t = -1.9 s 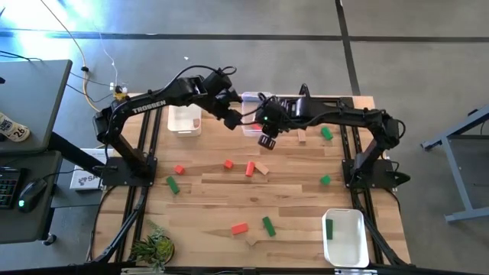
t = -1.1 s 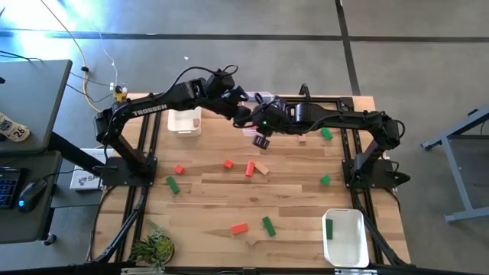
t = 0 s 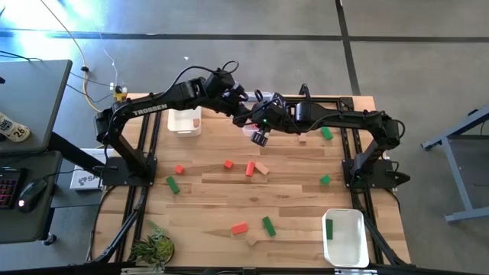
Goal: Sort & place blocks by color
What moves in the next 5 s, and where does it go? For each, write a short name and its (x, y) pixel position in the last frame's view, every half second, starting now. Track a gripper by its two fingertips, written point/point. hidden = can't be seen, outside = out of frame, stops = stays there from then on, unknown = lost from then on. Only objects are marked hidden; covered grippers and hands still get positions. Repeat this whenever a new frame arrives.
robot's left gripper: (250, 114)/(251, 115) (242, 114)/(243, 115) (213, 101)/(215, 102) (199, 98)/(200, 100) (187, 101)/(189, 103) (187, 103)/(189, 107) (185, 98)/(188, 105) (195, 99)/(199, 106) (206, 115)/(210, 121) (208, 119)/(212, 126) (209, 123)/(214, 129)
robot's right gripper: (256, 117)/(257, 115) (258, 113)/(260, 109) (266, 97)/(270, 91) (277, 82)/(281, 77) (276, 80)/(280, 75) (275, 81)/(279, 76) (266, 95)/(269, 89) (262, 113)/(265, 108) (254, 134)/(253, 128) (249, 158)/(246, 152) (248, 170)/(244, 165)

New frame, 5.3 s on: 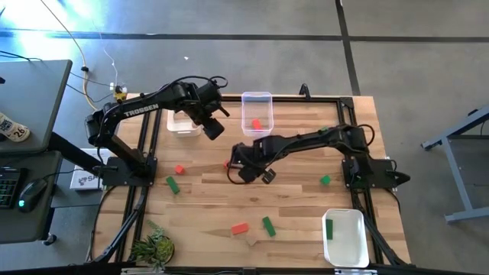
robot's left gripper: (209, 124)/(214, 129) (209, 124)/(215, 129) (209, 123)/(215, 129) (210, 123)/(215, 129) (206, 115)/(211, 121) (205, 112)/(210, 119) (208, 117)/(212, 124) (203, 131)/(207, 137) (191, 152)/(194, 160) (178, 164)/(179, 172) (171, 172)/(169, 180)
robot's right gripper: (250, 170)/(246, 166) (252, 174)/(247, 170) (253, 172)/(247, 169) (250, 171)/(247, 168) (250, 166)/(248, 162) (250, 142)/(250, 138) (253, 113)/(254, 109) (253, 104)/(255, 101) (254, 112)/(256, 109) stops

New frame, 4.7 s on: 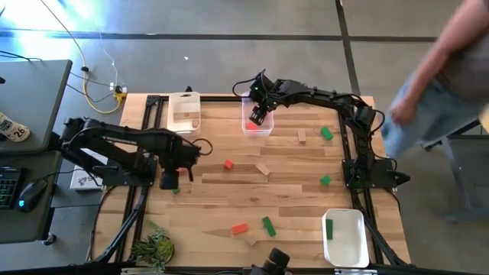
long green block: (173, 185) (173, 185) hidden hidden hidden hidden hidden hidden (234, 150) (238, 137) (239, 134)
robot's left gripper: (174, 168)/(173, 176) (175, 176)/(170, 184) (178, 182)/(172, 189) (176, 184)/(170, 190) (175, 181)/(170, 188) (174, 184)/(172, 187) (185, 188)/(184, 191) (210, 176)/(210, 180) (235, 149)/(236, 153) (241, 134)/(241, 137) (241, 132)/(242, 136)
robot's right gripper: (255, 112)/(259, 106) (251, 115)/(256, 109) (248, 120)/(253, 113) (248, 120)/(253, 114) (248, 120)/(253, 114) (248, 122)/(252, 115) (245, 130)/(247, 124) (246, 137)/(246, 130) (249, 144)/(246, 137) (245, 143)/(244, 134) (243, 146)/(240, 134)

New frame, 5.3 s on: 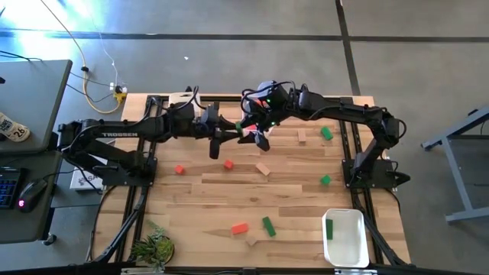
robot's left gripper: (242, 129)/(242, 133) (243, 127)/(243, 131) (242, 126)/(243, 133) (242, 125)/(243, 135) (241, 127)/(242, 136) (241, 134)/(242, 142) (241, 149)/(241, 157) (240, 157)/(240, 166) stops
robot's right gripper: (238, 142)/(236, 130) (237, 138)/(237, 131) (238, 142)/(238, 138) (258, 159)/(258, 155) (280, 178)/(281, 174) (299, 202)/(300, 197) (314, 219)/(316, 214) (328, 229)/(330, 224) (349, 243)/(351, 238) (356, 251)/(360, 245) (349, 249)/(354, 242)

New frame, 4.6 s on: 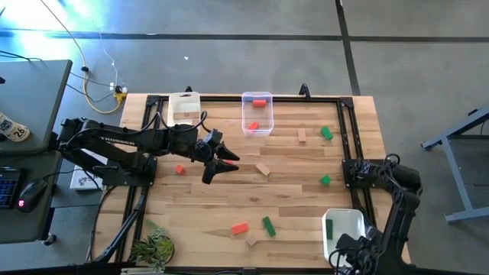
robot's left gripper: (240, 160)/(239, 169) (240, 156)/(241, 165) (235, 148)/(237, 157) (224, 142)/(228, 150) (219, 136)/(226, 144) (221, 147)/(228, 154) (225, 156)/(232, 163) (224, 160)/(231, 167) (226, 160)/(230, 164) (236, 157)/(239, 160) (249, 129)/(251, 132)
robot's right gripper: (356, 252)/(360, 245) (343, 246)/(348, 239) (314, 216)/(318, 208) (300, 181)/(305, 172) (291, 153)/(297, 143) (285, 139)/(292, 130) (285, 137)/(292, 127) (285, 137)/(291, 127) (279, 138)/(286, 129) (278, 132)/(286, 124) (275, 123)/(284, 115)

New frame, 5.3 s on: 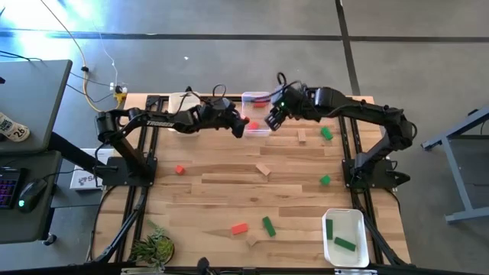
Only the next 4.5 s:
robot's left gripper: (245, 118)/(248, 121) (243, 104)/(246, 107) (246, 109)/(250, 112) (247, 117)/(250, 120) (246, 116)/(251, 121) (240, 103)/(245, 107) (227, 113)/(232, 119) (223, 120)/(228, 126) (220, 119)/(226, 125) (217, 115)/(223, 122)
robot's right gripper: (273, 109)/(281, 102) (276, 94)/(285, 88) (276, 93)/(285, 87) (275, 94)/(284, 89) (270, 106)/(278, 100) (265, 123)/(273, 117) (262, 148)/(269, 141) (261, 167)/(267, 160) (263, 173)/(269, 165) (265, 176)/(270, 169)

